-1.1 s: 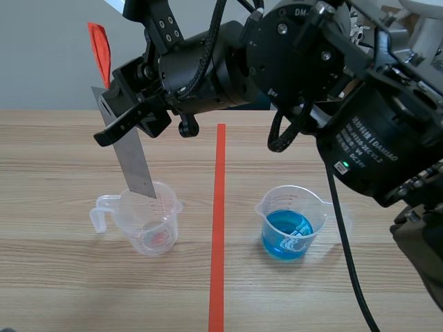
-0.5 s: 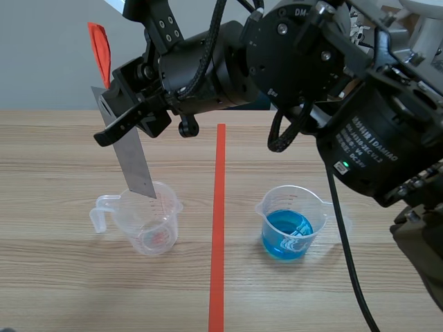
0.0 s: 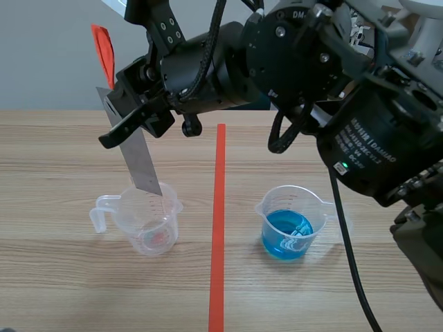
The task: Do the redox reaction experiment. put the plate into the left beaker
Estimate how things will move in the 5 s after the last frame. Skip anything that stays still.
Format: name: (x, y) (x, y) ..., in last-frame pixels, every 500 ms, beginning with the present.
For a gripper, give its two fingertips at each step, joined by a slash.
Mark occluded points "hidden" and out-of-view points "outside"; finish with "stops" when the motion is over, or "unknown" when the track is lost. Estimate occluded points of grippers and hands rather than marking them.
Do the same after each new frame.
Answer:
metal plate with red loop: (129, 139) (129, 133) (131, 158) (130, 182) (132, 194) (139, 195) (138, 205) (132, 221) stops
robot's right gripper: (116, 101)/(116, 101) (117, 95)/(117, 95) (118, 124)/(119, 124) (120, 150)/(120, 150) (124, 169)/(125, 169) (134, 171)/(134, 171) (131, 175)/(137, 169) (114, 206)/(152, 158) stops

